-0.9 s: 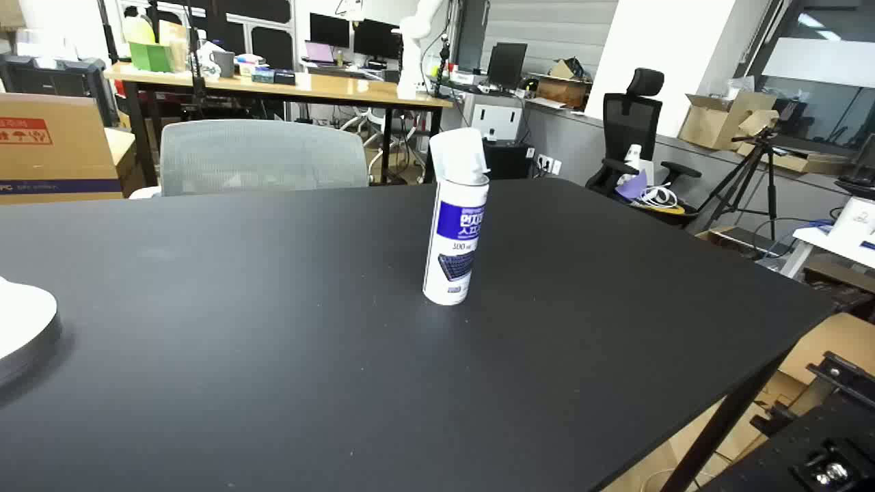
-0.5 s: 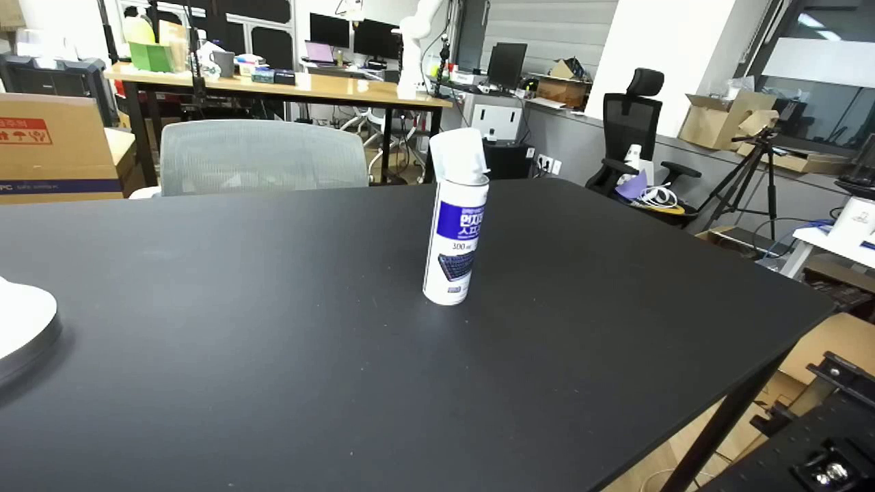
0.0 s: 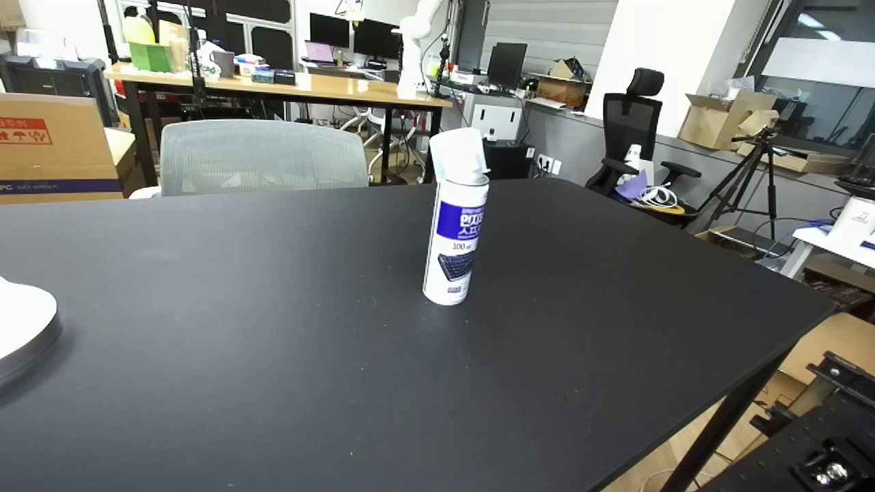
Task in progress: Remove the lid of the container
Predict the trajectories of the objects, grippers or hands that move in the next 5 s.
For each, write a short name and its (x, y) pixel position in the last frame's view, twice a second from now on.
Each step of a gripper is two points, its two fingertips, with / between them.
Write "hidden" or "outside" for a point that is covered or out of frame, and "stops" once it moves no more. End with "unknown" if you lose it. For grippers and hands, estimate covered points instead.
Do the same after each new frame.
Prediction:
gripper: outside outside (631, 75)/(611, 50) (577, 116)/(554, 106) (539, 165)/(515, 169) (534, 176)/(509, 183) (534, 176)/(509, 183) (522, 158)/(493, 166) (505, 137)/(471, 148) (488, 140)/(454, 148) (476, 144)/(448, 149)

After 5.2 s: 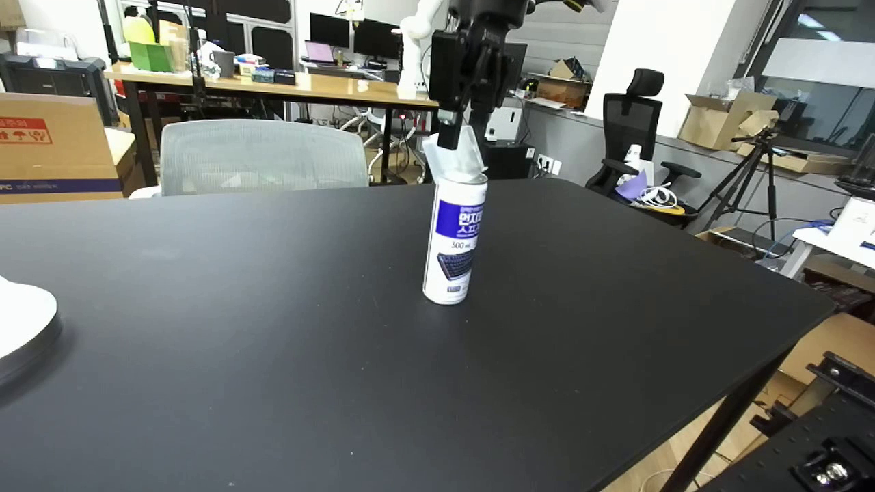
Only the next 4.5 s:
translucent white plastic lid: (454, 153) (452, 151) (444, 147) (434, 141) (411, 159) (413, 209) (422, 252) (424, 264) (433, 270) (446, 276)
gripper: (472, 143)/(448, 147) (471, 141)/(449, 145) (462, 137)/(441, 140) (455, 124)/(435, 132) (431, 142)/(411, 154) (432, 195)/(412, 213) (445, 239)/(423, 260) (445, 255)/(421, 276) (452, 248)/(426, 264) (466, 270)/(440, 284)

